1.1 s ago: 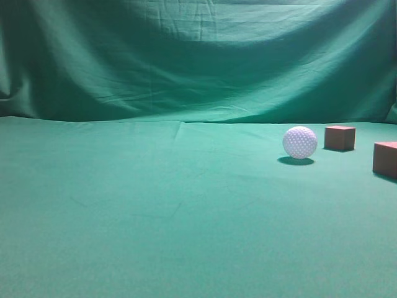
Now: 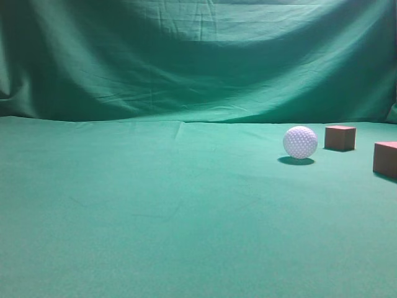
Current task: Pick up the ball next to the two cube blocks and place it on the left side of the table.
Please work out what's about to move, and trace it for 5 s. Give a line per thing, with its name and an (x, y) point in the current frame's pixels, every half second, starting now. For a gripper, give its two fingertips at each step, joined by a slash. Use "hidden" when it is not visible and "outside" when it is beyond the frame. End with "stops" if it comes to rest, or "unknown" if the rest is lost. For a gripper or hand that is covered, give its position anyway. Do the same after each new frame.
white golf ball: (300, 142) (300, 142) (300, 142) (300, 142) (300, 142) (301, 140) (241, 95) (72, 50) hidden (0, 136) (0, 137)
robot's right gripper: outside outside outside (344, 27)/(344, 27) (290, 107)/(324, 109) (288, 145)/(313, 144) (236, 80)/(254, 83) (33, 57)/(59, 63) outside/(1, 129) outside/(17, 121) outside

